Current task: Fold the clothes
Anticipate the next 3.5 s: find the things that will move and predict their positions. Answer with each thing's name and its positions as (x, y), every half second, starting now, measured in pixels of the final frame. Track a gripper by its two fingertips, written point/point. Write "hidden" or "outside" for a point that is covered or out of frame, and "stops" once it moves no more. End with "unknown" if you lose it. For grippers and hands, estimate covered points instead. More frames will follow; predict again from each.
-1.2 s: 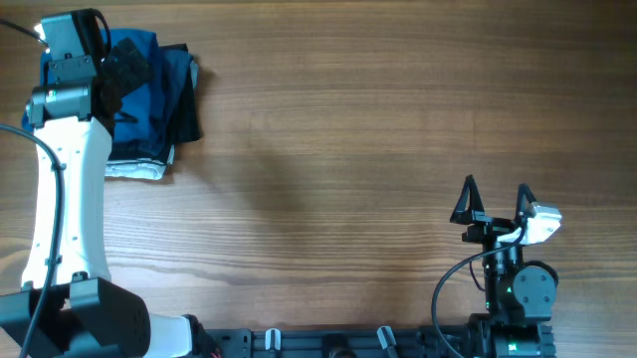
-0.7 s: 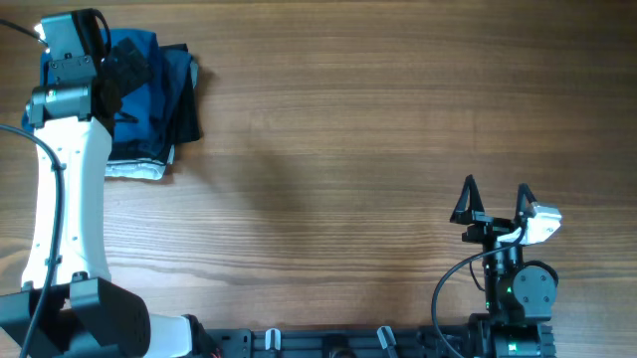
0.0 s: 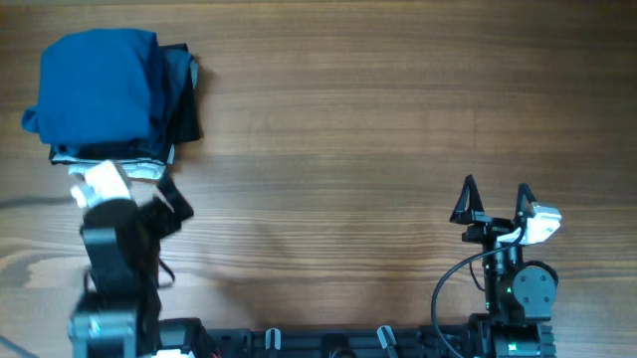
robot's left gripper: (113, 207)/(166, 180) (136, 199)/(184, 181) (161, 201)/(206, 188) (157, 192)/(211, 190) (164, 190)/(218, 192) stops

